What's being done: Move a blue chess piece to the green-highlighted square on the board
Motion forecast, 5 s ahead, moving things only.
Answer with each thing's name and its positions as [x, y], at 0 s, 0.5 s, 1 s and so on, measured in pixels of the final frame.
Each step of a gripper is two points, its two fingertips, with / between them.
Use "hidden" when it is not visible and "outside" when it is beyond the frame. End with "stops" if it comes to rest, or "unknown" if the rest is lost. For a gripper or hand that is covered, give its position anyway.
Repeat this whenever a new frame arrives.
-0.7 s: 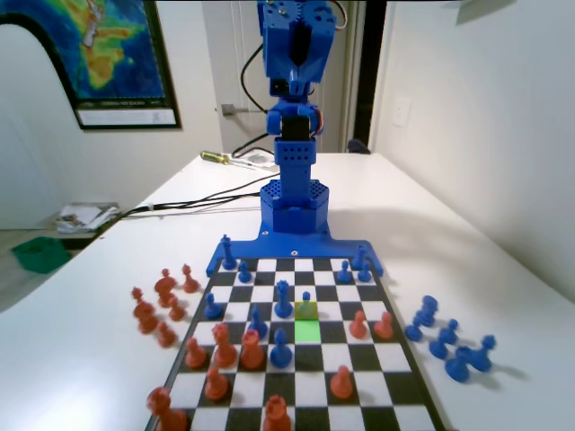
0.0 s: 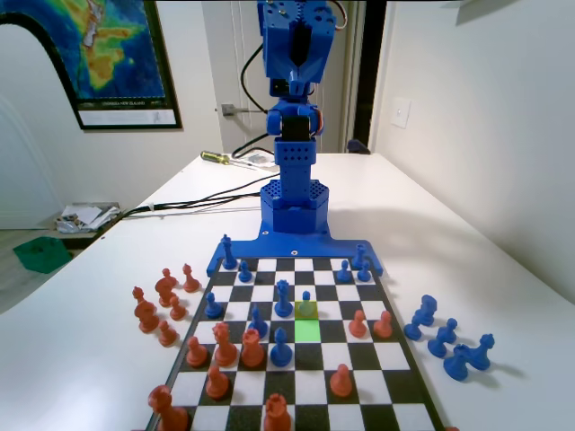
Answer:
gripper: [291, 115]/[291, 115] [284, 105]/[284, 105] [281, 193]/[281, 193] [294, 261]/[294, 261] [302, 288]/[310, 293] [305, 299]/[316, 307] [303, 306]/[314, 315] [300, 313]/[310, 322] [301, 321]/[311, 330] [304, 317]/[314, 326] [304, 317]/[309, 321]

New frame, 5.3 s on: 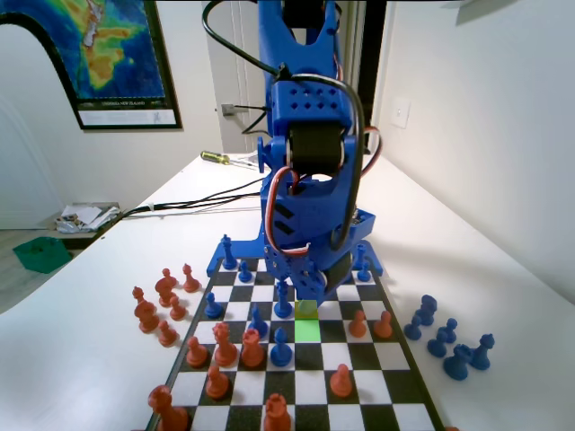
blue pawn: [305, 304] [306, 315] [307, 319] [307, 322] stops
gripper: [304, 317]/[305, 318] [305, 330]/[306, 331] [305, 339]/[307, 340] [302, 340]/[315, 352] [302, 336]/[316, 350] [308, 272]/[322, 277] [297, 144]/[297, 144] [294, 127]/[294, 127] [293, 132]/[293, 132] [290, 108]/[290, 108] [290, 107]/[290, 107]

